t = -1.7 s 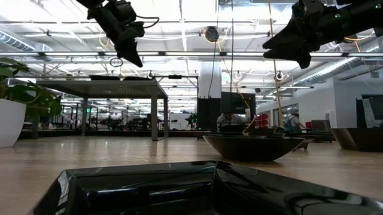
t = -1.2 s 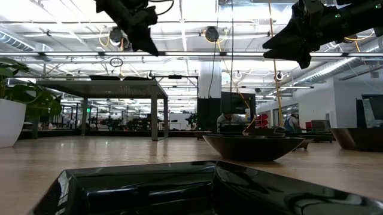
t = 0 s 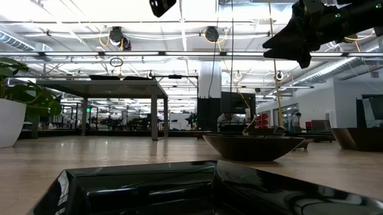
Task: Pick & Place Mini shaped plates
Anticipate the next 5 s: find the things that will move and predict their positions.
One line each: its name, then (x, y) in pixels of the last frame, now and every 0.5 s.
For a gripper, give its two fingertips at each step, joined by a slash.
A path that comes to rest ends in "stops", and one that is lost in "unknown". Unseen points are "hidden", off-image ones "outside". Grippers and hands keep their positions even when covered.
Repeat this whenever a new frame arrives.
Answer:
dark oval bowl: (254, 148) (254, 148) (254, 148) (254, 148) (246, 115) (232, 62) (199, 33) (154, 51) (139, 64) (137, 71) (136, 75)
robot's left gripper: outside (212, 51)/(201, 49) (216, 106)/(194, 114) (220, 134)/(196, 145) (222, 146)/(209, 154) (222, 92)/(222, 92) (192, 35)/(192, 35) (144, 59)/(144, 59) (136, 67)/(136, 67) (134, 75)/(134, 75) (132, 75)/(133, 75)
robot's right gripper: (266, 40)/(266, 47) (268, 50)/(268, 57) (287, 99)/(287, 102) (285, 98)/(289, 102) (281, 47)/(281, 57) stops

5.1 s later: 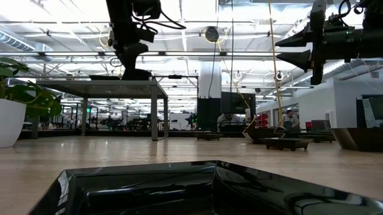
robot's left gripper: (132, 74)/(133, 75) (137, 59)/(142, 60) (155, 24)/(161, 16) outside outside outside outside outside outside outside outside

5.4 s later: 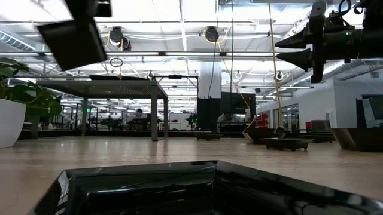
black square mini plate: (73, 45) (108, 48) (100, 43) (86, 50) (80, 60) (82, 67) (84, 74) (82, 73) (80, 73) stops
robot's left gripper: (83, 33)/(83, 32) (117, 42)/(117, 42) (110, 35)/(110, 35) (95, 45)/(95, 45) (79, 63)/(80, 63) (91, 68)/(91, 68) (91, 73)/(92, 73) (98, 75)/(98, 75) (92, 70)/(92, 70) (85, 70)/(86, 70) (86, 70)/(87, 71)

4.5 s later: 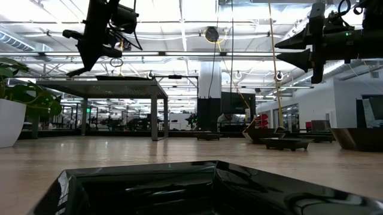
robot's left gripper: (85, 70)/(86, 70) (86, 70)/(87, 71) (83, 74)/(85, 74) (82, 73)/(87, 75) (92, 62)/(103, 67) (124, 53)/(133, 52) (155, 38)/(163, 33) (182, 9)/outside outside outside outside
robot's right gripper: (280, 50)/(282, 58) (280, 50)/(282, 58) (280, 50)/(282, 58) (280, 50)/(282, 58) (280, 50)/(282, 58) (280, 50)/(282, 58) (280, 50)/(282, 58) (280, 50)/(282, 58) (281, 48)/(282, 57) (283, 43)/(282, 54) (283, 42)/(282, 54)

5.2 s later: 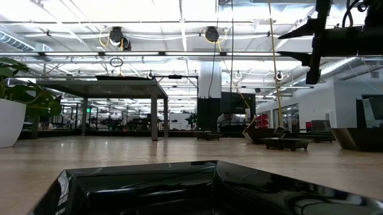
dark oval bowl: (264, 138) (264, 138) (264, 138) (264, 138) (264, 138) (263, 137) (235, 127) (186, 119) (180, 130) (176, 139) (176, 139)
deep black angular dish: (363, 139) (363, 139) (363, 139) (363, 139) (362, 139) (354, 138) stops
robot's left gripper: outside outside outside outside outside outside outside outside outside (165, 10)/outside (151, 57)/(140, 55)
robot's right gripper: (283, 42)/(282, 54) (283, 42)/(282, 54) (265, 48)/(267, 56) (274, 85)/(270, 86) (281, 129)/(272, 123) (269, 133)/(268, 132) (253, 98)/(253, 98) (193, 108)/(193, 108) (184, 118)/(183, 117) (217, 67)/(215, 70) (260, 36)/(259, 40)

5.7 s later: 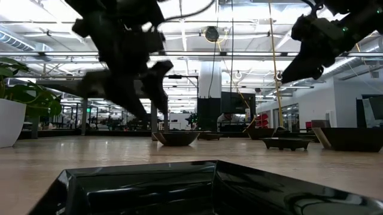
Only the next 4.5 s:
dark oval bowl: (176, 139) (176, 139) (184, 128) (201, 52) (178, 48) (149, 65) (139, 74) (138, 75) stops
robot's left gripper: (168, 114)/(151, 122) (169, 136)/(154, 148) (166, 139)/(165, 140) (204, 49)/(204, 49) (160, 51)/(159, 51) (138, 67)/(138, 67) (131, 72)/(129, 73) (130, 73)/(128, 73) (134, 72)/(128, 74) (132, 71)/(126, 73)

